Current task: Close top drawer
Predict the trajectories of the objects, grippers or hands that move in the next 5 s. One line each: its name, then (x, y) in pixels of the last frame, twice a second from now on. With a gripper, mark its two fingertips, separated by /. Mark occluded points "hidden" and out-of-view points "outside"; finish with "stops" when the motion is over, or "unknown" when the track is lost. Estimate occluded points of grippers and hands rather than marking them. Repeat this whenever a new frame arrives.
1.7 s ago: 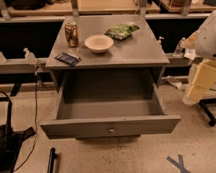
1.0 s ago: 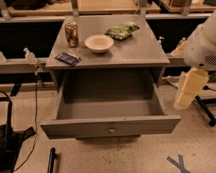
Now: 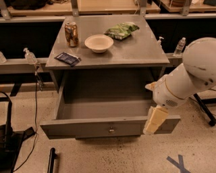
gray top drawer: (110, 102) (110, 102) (110, 102) (110, 102) (110, 102) (110, 102) (110, 102) (110, 102) (110, 101) (109, 99) (109, 98)
robot gripper: (145, 87)/(147, 133) (143, 89)/(143, 133) (141, 90)/(140, 133) (139, 91)/(139, 134) (139, 93)/(139, 135) (141, 97)/(143, 137) (140, 97)/(144, 136) (138, 94)/(142, 133) (136, 91)/(139, 129) (134, 89)/(138, 127) (132, 87)/(136, 124)

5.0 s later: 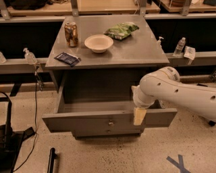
gray top drawer: (109, 98) (109, 97) (109, 96) (109, 95) (109, 95) (109, 94) (109, 93) (109, 92) (108, 91) (108, 88) (108, 85)
robot gripper: (132, 87)/(136, 124) (131, 86)/(136, 123) (130, 85)/(135, 122) (127, 84)/(133, 121) (125, 84)/(132, 120) (125, 83)/(132, 119) (126, 82)/(132, 118) (127, 81)/(132, 116) (128, 80)/(133, 115) (128, 78)/(133, 112) (127, 75)/(131, 107)

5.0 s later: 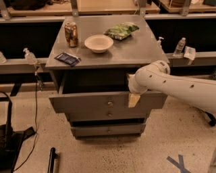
gray top drawer: (108, 85) (108, 84) (108, 83) (107, 82) (107, 81) stops
robot gripper: (127, 75)/(131, 107) (126, 72)/(130, 104) (127, 71)/(130, 103) (129, 70)/(131, 102) (130, 70)/(132, 101) (130, 71)/(130, 104) (130, 76)/(129, 106) (130, 86)/(129, 101) (132, 93)/(132, 96) (131, 94)/(131, 97) (130, 95)/(130, 97)

